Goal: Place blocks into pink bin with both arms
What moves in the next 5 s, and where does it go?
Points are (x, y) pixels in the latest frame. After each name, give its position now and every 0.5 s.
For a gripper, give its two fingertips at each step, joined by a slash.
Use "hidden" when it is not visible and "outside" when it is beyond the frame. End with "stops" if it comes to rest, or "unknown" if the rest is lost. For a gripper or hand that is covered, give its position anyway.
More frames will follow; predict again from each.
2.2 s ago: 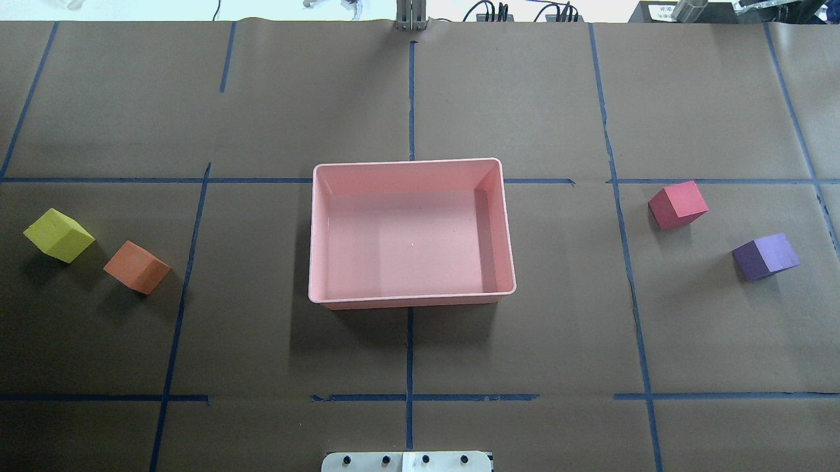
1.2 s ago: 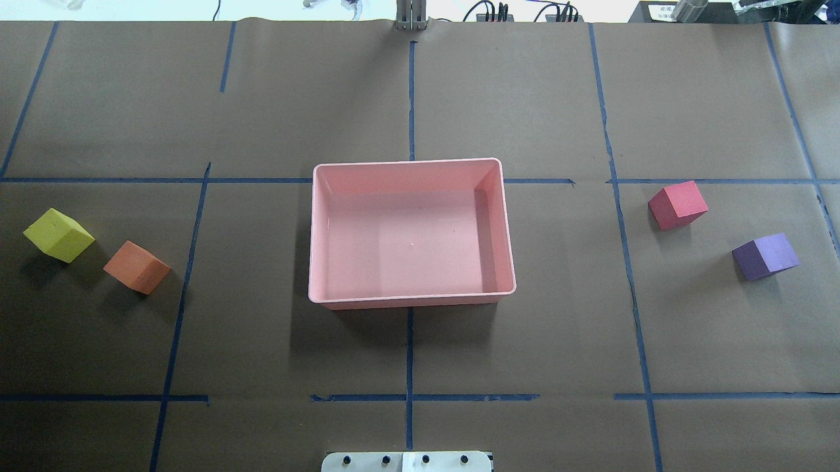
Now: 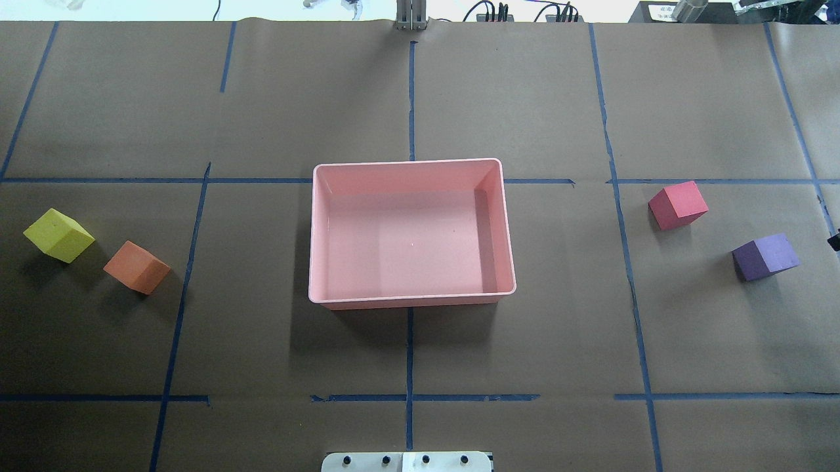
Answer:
purple block: (765, 257) (765, 257) (765, 257) (753, 252) (740, 246) (726, 241) (578, 246) (472, 248) (441, 248) (427, 248) (427, 248)
robot's left gripper: outside outside outside outside outside outside outside outside/(20, 220) (71, 204)/(107, 226) (107, 231)/(145, 255) (119, 253)/(158, 276)
robot's right gripper: (834, 246)/outside (782, 247)/(823, 235) (755, 254)/(798, 242) (749, 261)/(791, 249) (742, 253)/(770, 244) (717, 237)/(748, 230) (557, 234)/(590, 238) (450, 234)/(482, 241) (425, 236)/(464, 244) (439, 230)/(489, 241) (453, 228)/(503, 239)

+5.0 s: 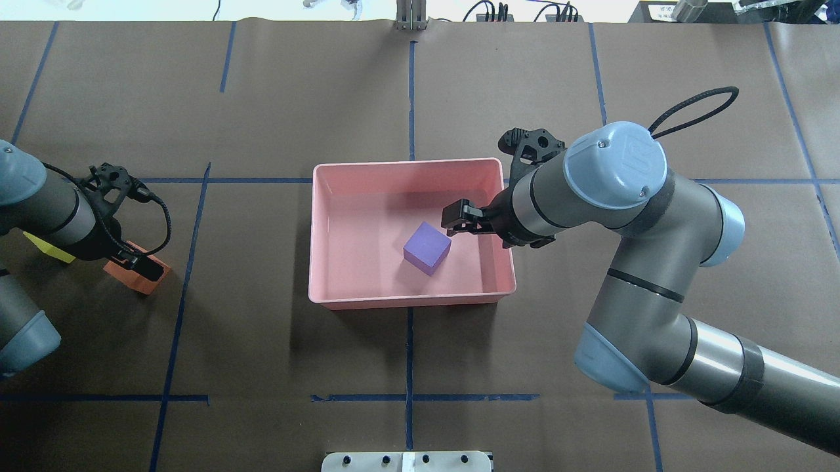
orange block: (136, 266) (140, 267) (170, 253) (246, 223) (320, 222) (352, 256) (357, 277) stops
red block: hidden (677, 206) (677, 206) (677, 206) (677, 206) (677, 206) (677, 206) (676, 206) (673, 206) (654, 193) (573, 184)
robot's left gripper: (119, 252)/(158, 275) (124, 263)/(157, 282) (154, 255)/(182, 266) (239, 219)/(272, 219) (313, 221)/(348, 216) (337, 246)/(373, 243) (330, 244)/(382, 239) (331, 240)/(385, 235) (312, 200)/(368, 193) (230, 167)/(286, 161) (117, 172)/(170, 186)
robot's right gripper: (452, 229)/(503, 240) (496, 209)/(546, 222) (591, 200)/(641, 203) (643, 189)/(692, 185) (667, 185)/(712, 170) (671, 189)/(713, 170) (667, 201)/(707, 182) (661, 210)/(700, 192) (659, 207)/(687, 196) (637, 185)/(665, 180) (546, 177)/(578, 183)

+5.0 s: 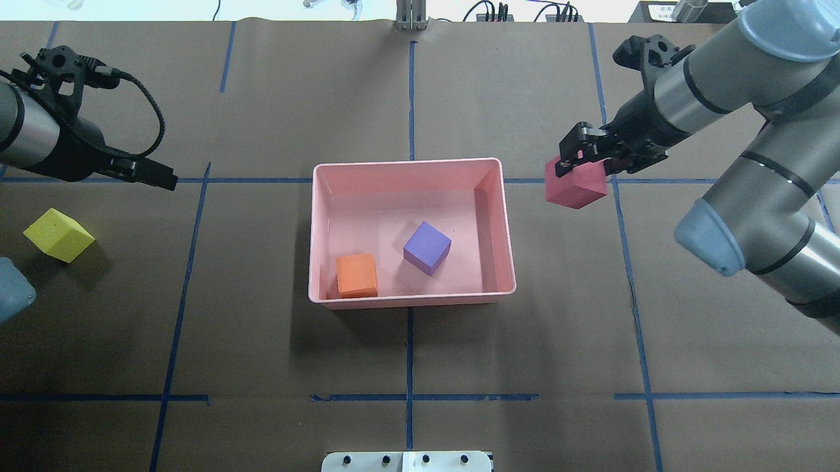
red block: (576, 182) (513, 225) (468, 257) stops
yellow block: (59, 235) (59, 235) (59, 235) (59, 235) (59, 235) (62, 236) (66, 239) (90, 233) (182, 207) (279, 196) (356, 209)
robot's left gripper: (121, 172)/(174, 184) (75, 192)/(118, 208) (50, 195)/(88, 208) (24, 206)/(62, 224) (30, 212)/(66, 237) (32, 217)/(67, 243) (49, 232)/(81, 257) (73, 233)/(95, 250) (159, 195)/(182, 204) (288, 194)/(317, 194) (345, 214)/(375, 214)
robot's right gripper: (552, 175)/(584, 180) (462, 226)/(495, 234) (451, 247)/(485, 253) (445, 239)/(496, 248) (448, 230)/(500, 239) (527, 203)/(579, 216) (568, 189)/(619, 204) (578, 185)/(629, 200) (628, 187)/(680, 198) (670, 200)/(723, 205) (711, 208)/(764, 211)

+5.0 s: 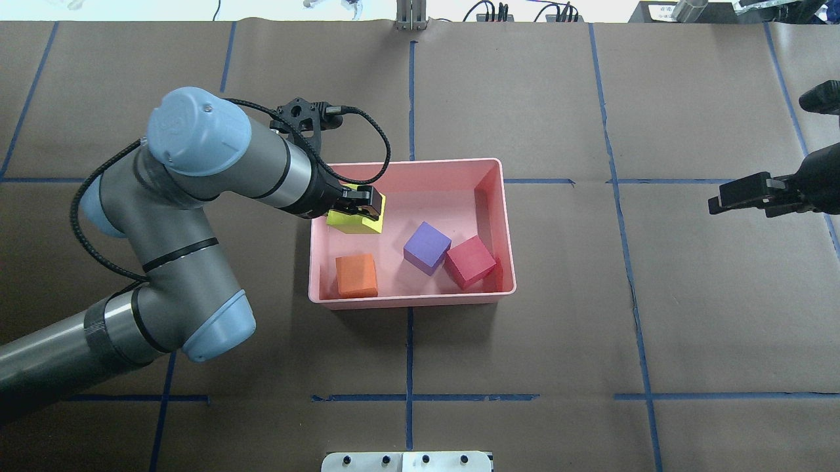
robot's left gripper: (344, 214)/(374, 214) (347, 204)/(380, 205) (335, 197)/(383, 201) (291, 189)/(342, 193) (128, 185)/(178, 200) outside outside outside outside outside outside
robot's right gripper: (710, 207)/(763, 210) (716, 211)/(768, 214) (715, 212)/(767, 215) (718, 212)/(770, 214) (796, 212)/outside outside outside outside outside stops

